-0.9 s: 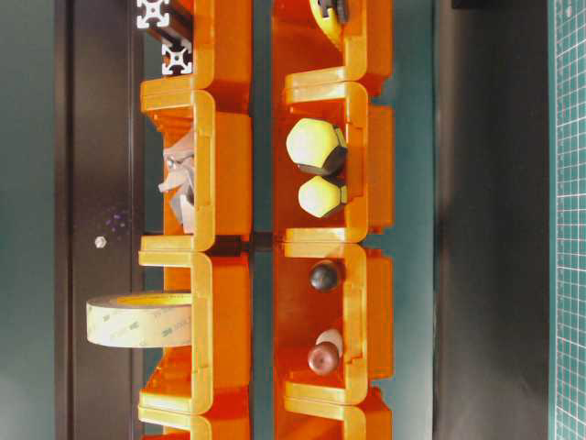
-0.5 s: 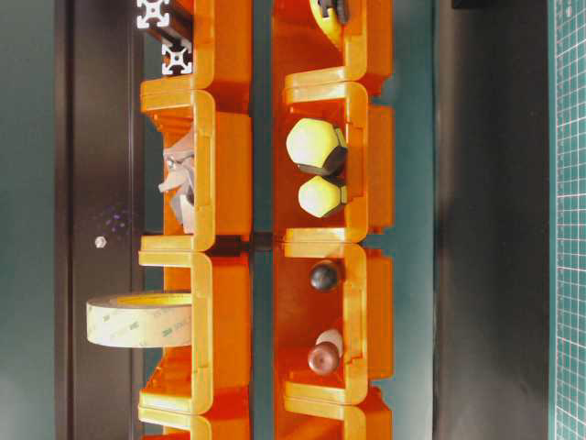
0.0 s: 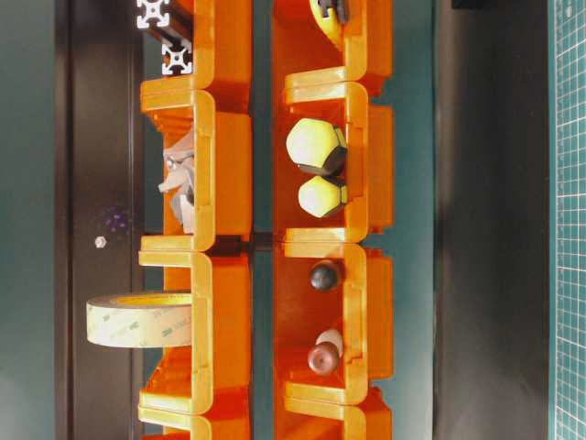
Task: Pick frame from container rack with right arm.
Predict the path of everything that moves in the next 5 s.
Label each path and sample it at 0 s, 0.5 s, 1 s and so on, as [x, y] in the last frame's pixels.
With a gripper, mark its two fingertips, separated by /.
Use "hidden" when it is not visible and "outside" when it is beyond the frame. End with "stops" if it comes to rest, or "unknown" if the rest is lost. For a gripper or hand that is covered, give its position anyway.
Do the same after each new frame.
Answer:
black aluminum extrusion: [174, 27] [174, 27] [174, 27] [174, 27] [174, 27] [174, 27] [174, 27] [174, 27] [174, 27] [148, 22] [66, 16]
black robot gripper: outside outside outside outside outside outside outside outside [109, 19]/[183, 16] [125, 20]/[163, 15] outside

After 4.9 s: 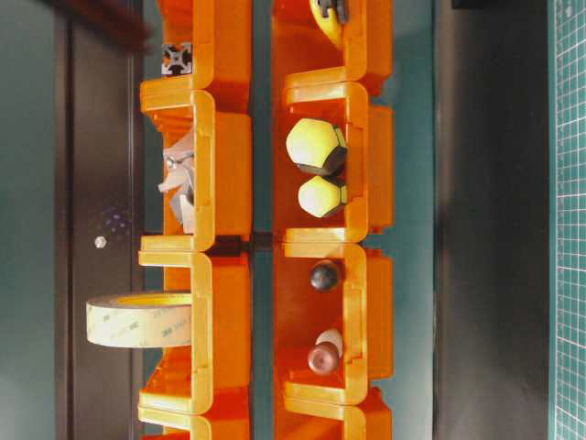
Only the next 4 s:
black aluminum extrusion: [81, 7] [8, 52] [209, 144] [414, 236] [557, 278] [582, 255] hidden hidden hidden
black robot gripper: outside outside outside outside [485, 254]/[541, 219] [544, 229]/[584, 183] outside outside outside

